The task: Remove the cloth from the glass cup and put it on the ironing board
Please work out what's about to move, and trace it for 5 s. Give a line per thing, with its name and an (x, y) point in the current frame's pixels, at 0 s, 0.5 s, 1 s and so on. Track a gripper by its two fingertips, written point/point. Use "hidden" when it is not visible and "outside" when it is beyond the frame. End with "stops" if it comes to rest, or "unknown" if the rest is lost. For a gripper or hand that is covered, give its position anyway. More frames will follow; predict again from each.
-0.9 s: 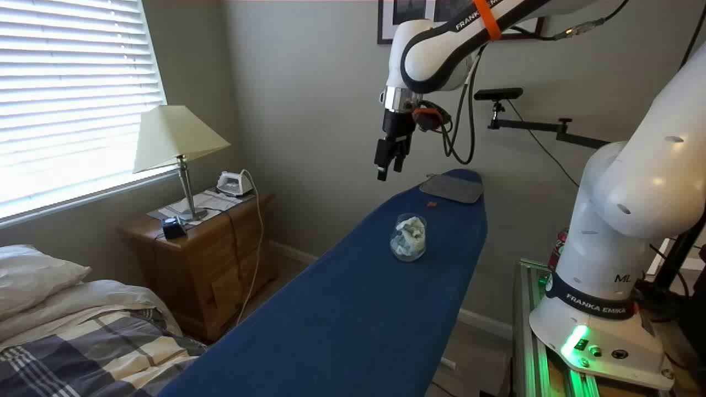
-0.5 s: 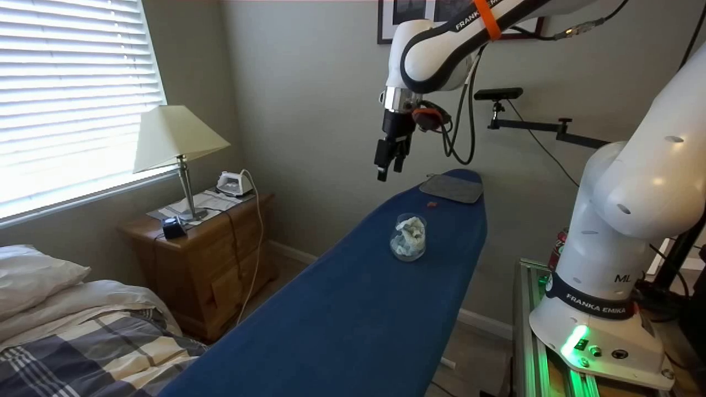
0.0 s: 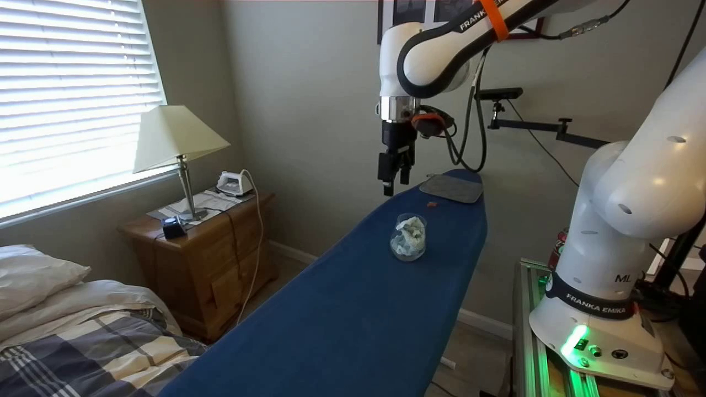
gripper: (404, 183)/(389, 194) (411, 196)/(402, 204) (414, 206)/(413, 207) (411, 210)/(410, 211) (408, 210)/(408, 213) (408, 215)/(408, 218) (409, 218)/(409, 222) (409, 219)/(410, 225) (409, 219)/(410, 225) (411, 220)/(411, 229) (412, 223)/(412, 230)

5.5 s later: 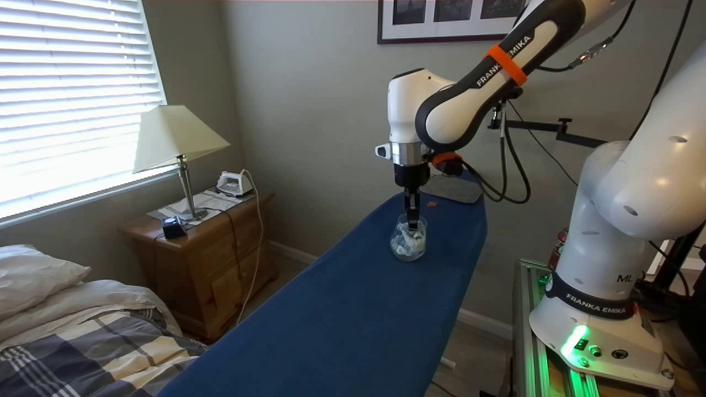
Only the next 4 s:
light green cloth: (409, 238) (408, 230) (406, 222) (404, 200) (388, 182) (397, 161) (403, 172) (409, 198) (415, 224)
gripper: (413, 228)/(413, 229) (408, 221)/(408, 222) (400, 197)/(400, 197) (389, 167)/(389, 168) (382, 130)/(382, 131) (398, 105)/(397, 105) (416, 113)/(415, 113) (422, 137)/(422, 137) (428, 146)/(421, 150)

